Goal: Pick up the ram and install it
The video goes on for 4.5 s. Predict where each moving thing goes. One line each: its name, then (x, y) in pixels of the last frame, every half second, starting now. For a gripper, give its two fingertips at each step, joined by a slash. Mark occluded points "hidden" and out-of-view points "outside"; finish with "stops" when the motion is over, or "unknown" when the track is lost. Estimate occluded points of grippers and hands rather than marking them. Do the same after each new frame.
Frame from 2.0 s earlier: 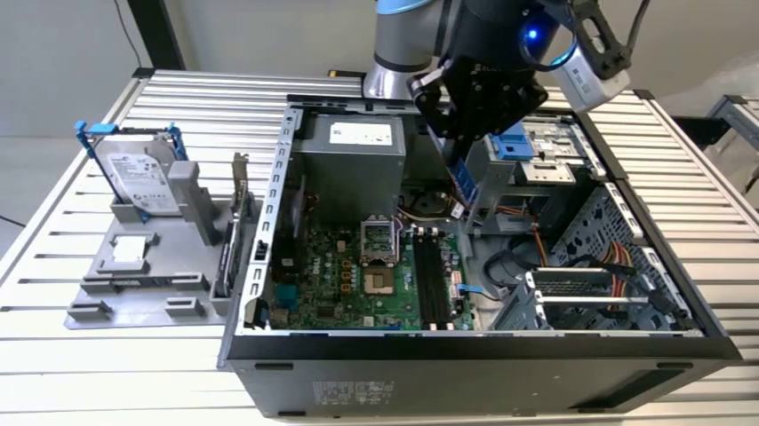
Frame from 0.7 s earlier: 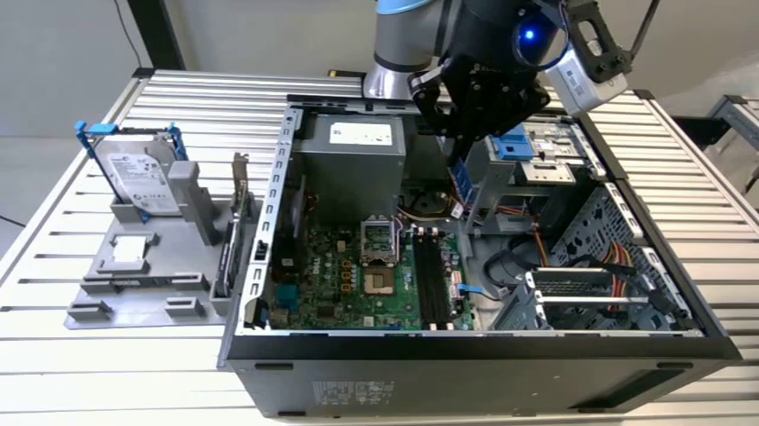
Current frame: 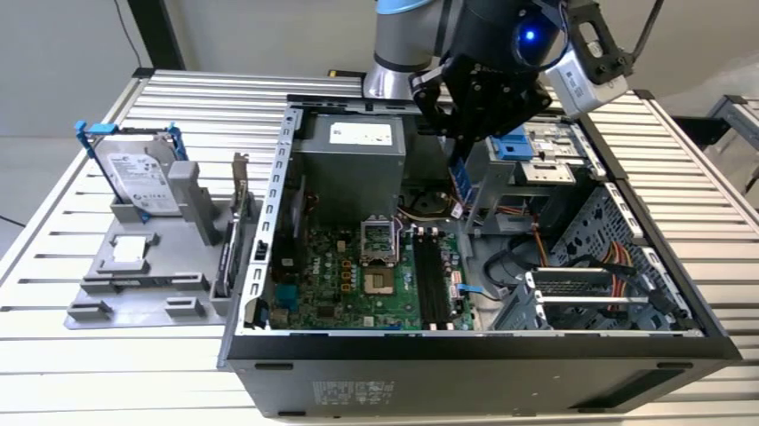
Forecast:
blue RAM stick: (454, 162) (455, 163) (456, 164) (457, 164) (458, 165) (459, 166) (460, 169) (461, 173) (462, 178) (462, 180)
black robot gripper: (451, 167)/(460, 164) (451, 167)/(461, 165) (452, 167)/(462, 166) (453, 168)/(463, 167) (454, 168)/(464, 167) (455, 169)/(465, 168) (456, 172)/(466, 171) (458, 176)/(467, 175) (459, 180)/(469, 179) (460, 183)/(470, 182)

